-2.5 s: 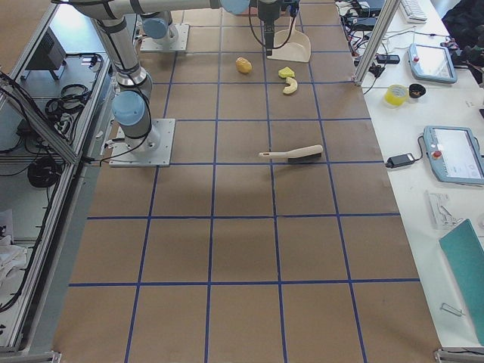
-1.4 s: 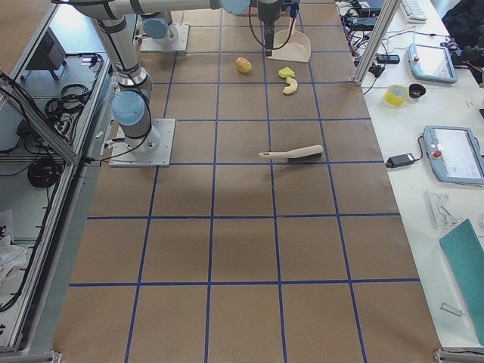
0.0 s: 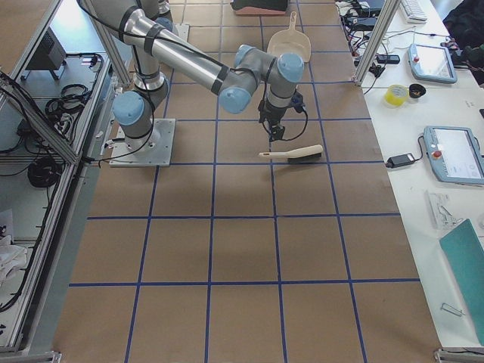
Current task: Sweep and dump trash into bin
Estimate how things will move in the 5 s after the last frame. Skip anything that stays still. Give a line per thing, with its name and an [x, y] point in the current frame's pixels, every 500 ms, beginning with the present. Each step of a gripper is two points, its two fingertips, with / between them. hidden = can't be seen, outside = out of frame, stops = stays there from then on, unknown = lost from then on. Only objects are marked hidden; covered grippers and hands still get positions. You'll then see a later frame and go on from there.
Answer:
beige hand brush with black bristles: [296, 154] [296, 154] [295, 153] [294, 149] [293, 145] [292, 142] [289, 129] [284, 112] [280, 96] [285, 80] [289, 64]
robot's left gripper: outside [277, 1]/[293, 2] [286, 17]/[301, 17] [287, 25]/[302, 25] [289, 26]/[299, 27] [293, 25]/[299, 25] [292, 21]/[297, 21] [289, 25]/[295, 26] stops
robot's right gripper: [262, 122]/[271, 140] [266, 144]/[276, 161] [267, 147]/[276, 162] [269, 152]/[273, 159] [269, 153]/[272, 158] [269, 148]/[270, 153] [265, 126]/[265, 131] [259, 103]/[259, 107] [258, 88]/[258, 91] [263, 69]/[263, 73] [266, 52]/[266, 56]

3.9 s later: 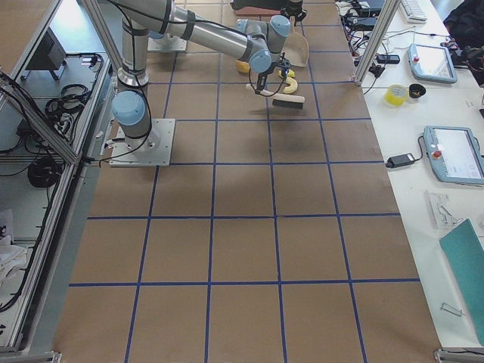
beige hand brush with black bristles: [280, 98] [284, 82] [289, 66] [288, 61] [282, 67] [273, 73] [255, 72] [241, 71] [242, 66] [247, 59] [252, 53]
beige dustpan: [289, 47] [289, 47] [288, 46] [288, 46] [287, 46] [282, 45] [267, 43] [254, 42] stops
orange potato-like lump: [244, 65] [244, 65] [244, 65] [244, 65] [244, 65] [244, 65] [244, 65] [244, 65] [246, 63] [247, 56] [248, 49]
yellow sponge piece: [286, 73] hidden hidden hidden hidden [279, 51] [265, 50] [253, 49] [250, 52] [252, 49] [254, 45]
pale curved peel piece: [291, 85] hidden hidden hidden hidden [289, 50] [274, 49] [262, 48] [258, 50] [259, 48] [261, 46]
robot's left gripper: [289, 26]/[295, 26] [289, 25]/[295, 25] [289, 24]/[295, 25] [289, 24]/[295, 25] [289, 24]/[294, 25] [285, 21]/[291, 22] [270, 17]/[276, 18] [254, 23]/[260, 23] [250, 26]/[255, 26] stops
robot's right gripper: [258, 89]/[257, 93] [263, 72]/[262, 76] [266, 53]/[265, 58] [269, 48]/[268, 52] [265, 55]/[265, 59] [253, 63]/[251, 66] [235, 58]/[232, 61] [220, 49]/[217, 50] [220, 49]/[217, 52] [227, 48]/[226, 51] [229, 46]/[228, 50]

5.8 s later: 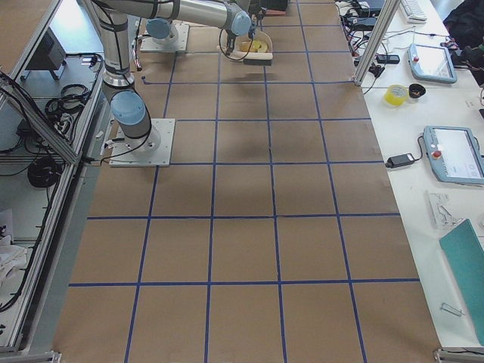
beige hand brush with black bristles: [250, 57] [263, 83] [277, 108] [289, 132] [296, 146] [299, 154] stops
robot's left gripper: [252, 25]/[258, 25] [261, 7]/[267, 8] outside outside outside outside outside outside outside outside outside
robot's right gripper: [228, 51]/[228, 55] [233, 61]/[233, 65] [247, 89]/[247, 93] [265, 132]/[265, 137] [273, 150]/[274, 155] [271, 148]/[272, 153] [271, 149]/[271, 154] [271, 150]/[271, 156] [273, 148]/[274, 159] [277, 127]/[279, 143] [272, 88]/[274, 105]

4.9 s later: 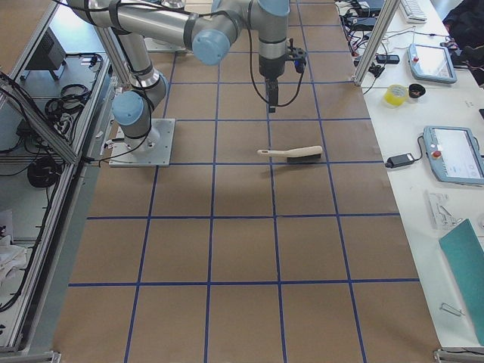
beige dustpan: hidden hidden hidden hidden hidden [294, 7] [293, 17] [293, 27] [291, 36] [287, 43] [286, 45]
robot's left gripper: outside outside outside outside outside outside [292, 6]/[298, 5] [292, 13]/[298, 13] [291, 17]/[296, 17] [289, 25]/[294, 25] [287, 29]/[293, 30]
robot's right gripper: [271, 94]/[273, 111] [281, 62]/[280, 80] [276, 43]/[274, 60] [270, 37]/[266, 52] [276, 42]/[273, 58] [278, 44]/[275, 60] [272, 45]/[271, 60] stops

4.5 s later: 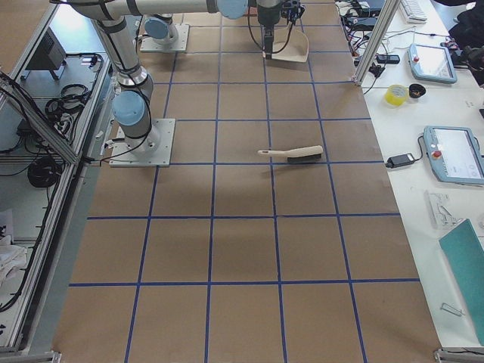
robot's left gripper: [289, 25]/[294, 25] [287, 29]/[293, 30] [289, 27]/[294, 28] [289, 27]/[295, 28] [290, 27]/[295, 27] [289, 25]/[297, 25] [292, 16]/[300, 16] outside/[301, 2] outside/[297, 1] [283, 1]/[293, 8] outside/[282, 7]

